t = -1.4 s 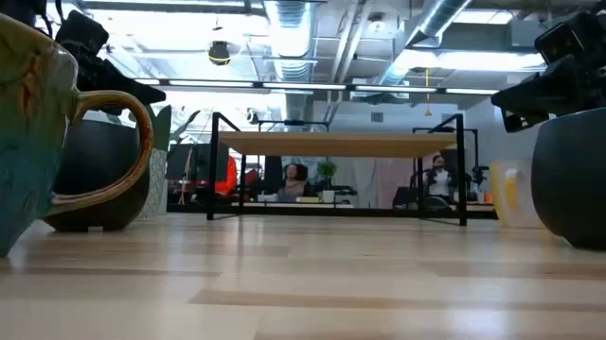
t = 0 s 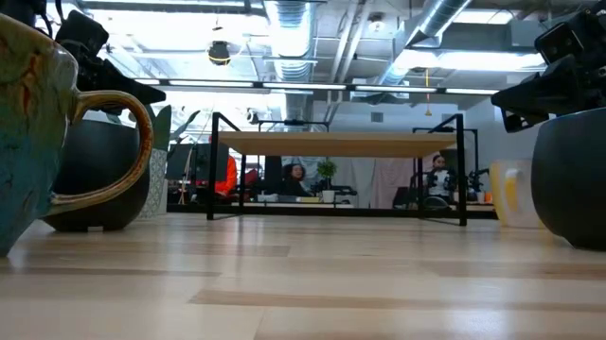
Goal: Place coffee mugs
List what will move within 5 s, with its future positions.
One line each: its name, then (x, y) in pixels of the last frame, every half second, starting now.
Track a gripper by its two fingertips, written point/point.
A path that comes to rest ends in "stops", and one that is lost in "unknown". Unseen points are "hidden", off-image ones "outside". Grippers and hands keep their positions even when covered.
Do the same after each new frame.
robot's right gripper: (497, 102)/(494, 104) (497, 103)/(494, 104) (497, 103)/(494, 104) (497, 103)/(494, 104) (497, 103)/(494, 104) (497, 103)/(494, 104) (497, 103)/(494, 104) (497, 102)/(494, 104) (497, 102)/(494, 103) outside (487, 77)/(494, 88)

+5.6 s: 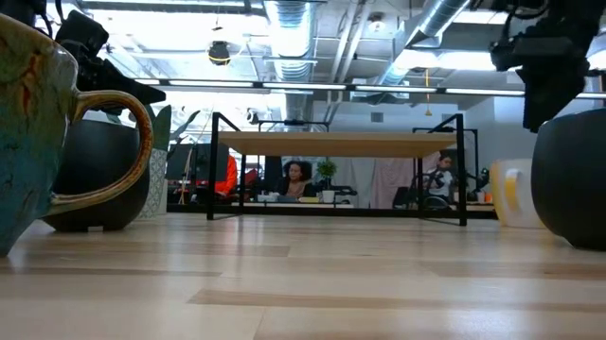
yellow and white mug: (522, 194) (522, 194) (522, 194) (522, 194) (522, 194) (522, 194) (522, 192) (519, 168) (481, 97) (423, 102) (411, 107)
robot's right gripper: (525, 128)/(531, 132) (527, 150)/(521, 149) (537, 155)/(527, 152) (540, 162)/(527, 160) (537, 162)/(527, 160) (535, 166)/(527, 165) (541, 179)/(534, 177) (546, 155)/(545, 155) (468, 72)/(468, 72) (416, 90)/(415, 90) (417, 98)/(416, 98)

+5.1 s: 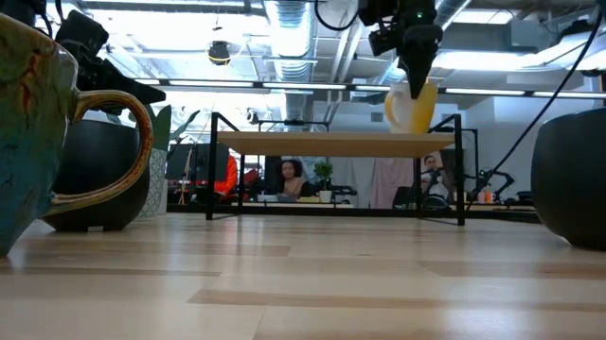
robot's right gripper: (417, 98)/(417, 99) (420, 102)/(420, 102) (417, 100)/(416, 101) (411, 101)/(410, 102) (410, 101)/(410, 102) (413, 101)/(411, 101) (414, 98)/(412, 99) (406, 51)/(405, 56) outside/(442, 4) (503, 61)/(487, 75) (462, 44)/(449, 56)

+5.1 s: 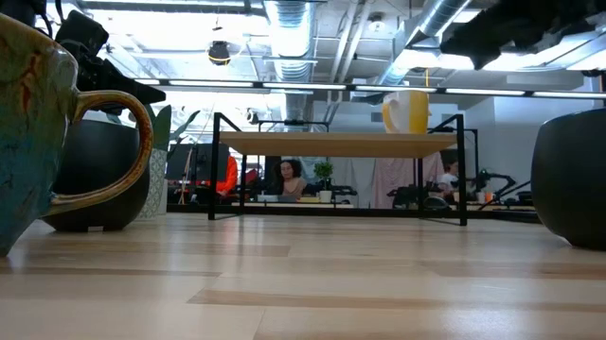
white patterned mug: (135, 184) (135, 184) (135, 184) (135, 184) (135, 184) (135, 164) (148, 122) (215, 43) (266, 81) (260, 106) (265, 109)
robot's left gripper: (165, 94)/(165, 94) (162, 43)/(162, 43) (174, 51)/(172, 46) (177, 110)/(181, 102) (149, 153)/(157, 153) (144, 170)/(148, 170) (165, 100)/(165, 100) (240, 15)/(240, 14) (278, 75)/(279, 75) (275, 96)/(276, 96) (274, 99)/(275, 99)

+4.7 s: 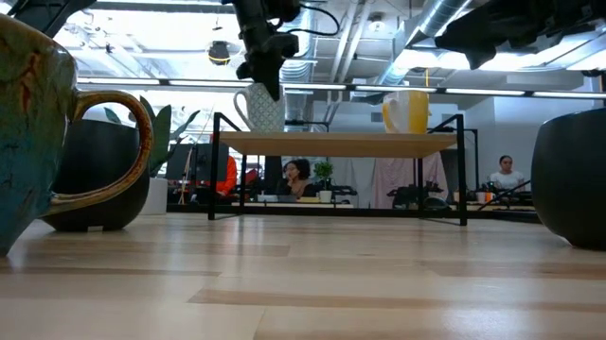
robot's left gripper: (274, 99)/(274, 99) (273, 104)/(273, 104) (267, 111)/(267, 110) (269, 111)/(269, 111) (269, 110)/(271, 109) (270, 98)/(272, 97) (256, 71)/(259, 67) (277, 41)/(277, 33) (265, 19)/(262, 7) (251, 13)/(246, 2) (250, 19)/(246, 9)
robot's right gripper: (451, 30)/(438, 43) (451, 30)/(438, 43) (452, 34)/(440, 47) (452, 34)/(440, 47) (452, 34)/(440, 47) (452, 34)/(440, 47) (452, 35)/(439, 48) (438, 58)/(427, 68) (438, 36)/(427, 48) (457, 40)/(448, 58) (588, 72)/(567, 94)

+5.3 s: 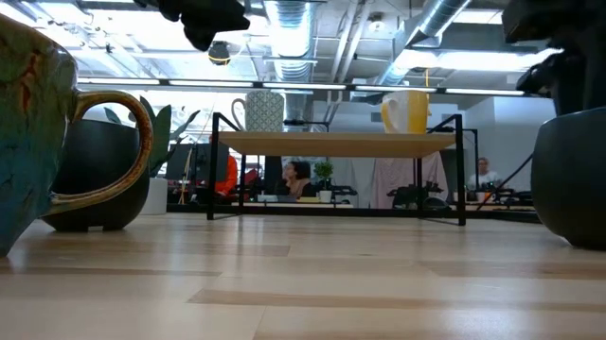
black rounded mug: (598, 179) (598, 176) (598, 173) (562, 132) (400, 26) (321, 63) (324, 100) (327, 110) stops
robot's right gripper: (589, 121)/(565, 132) (580, 109)/(557, 122) (572, 142)/(547, 147) (553, 133)/(549, 135) outside (331, 70)/(331, 70) (335, 95)/(336, 95) (334, 104)/(335, 104) (335, 103)/(338, 103) (335, 105)/(338, 104) (336, 99)/(340, 99)

